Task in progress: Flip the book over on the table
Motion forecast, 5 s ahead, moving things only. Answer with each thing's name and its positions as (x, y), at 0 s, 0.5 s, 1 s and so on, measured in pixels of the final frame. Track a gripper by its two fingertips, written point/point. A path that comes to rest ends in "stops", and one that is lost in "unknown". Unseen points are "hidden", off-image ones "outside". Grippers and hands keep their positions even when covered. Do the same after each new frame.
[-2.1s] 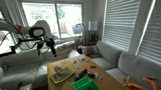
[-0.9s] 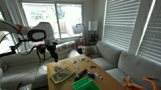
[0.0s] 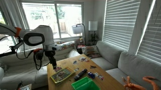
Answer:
yellow and orange book: (62, 75) (62, 75) (62, 75) (62, 75) (62, 75) (62, 75) (62, 75) (60, 77) (57, 78) stops
gripper: (55, 69)/(52, 64) (57, 68)/(54, 63) (57, 70)/(55, 65) (58, 74)/(55, 69) (60, 74)/(59, 72) (62, 75)/(62, 75) (61, 75)/(61, 75) (58, 76)/(58, 76) (56, 78)/(56, 78) (56, 79)/(56, 77) (51, 77)/(49, 73)

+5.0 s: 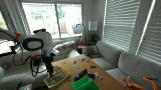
yellow and orange book: (57, 78) (57, 78) (57, 78) (57, 78) (57, 78) (57, 78) (57, 78) (56, 78) (56, 78) (57, 75) (57, 69)
gripper: (51, 77)/(49, 73) (48, 76)/(45, 71) (48, 79)/(43, 76) (49, 80)/(43, 79) (51, 80)/(44, 80) (52, 80)/(45, 81) (52, 81)/(47, 82) (49, 81)/(47, 82) (49, 81)/(48, 81) (49, 78)/(49, 78) (51, 72)/(51, 72)

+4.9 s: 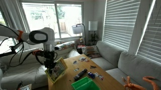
yellow and orange book: (56, 70) (60, 64) (60, 59) (55, 58) (53, 60) (54, 62) (54, 63) (55, 64) (56, 68) (59, 72) (62, 75)
gripper: (51, 73)/(50, 73) (55, 68)/(54, 68) (57, 64)/(56, 63) (53, 63)/(52, 63) (52, 68)/(52, 67) (52, 71)/(52, 70) (53, 71)/(53, 70) (53, 73)/(52, 72) (52, 78)/(51, 76) (53, 82)/(52, 81) (59, 83)/(56, 79)

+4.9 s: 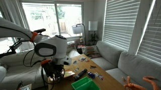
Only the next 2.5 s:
yellow and orange book: (62, 75) (61, 78) stops
gripper: (58, 83)/(56, 79) (60, 84)/(56, 76) (61, 78)/(56, 72) (59, 71)/(55, 65) (57, 68)/(54, 63) (57, 67)/(54, 62)

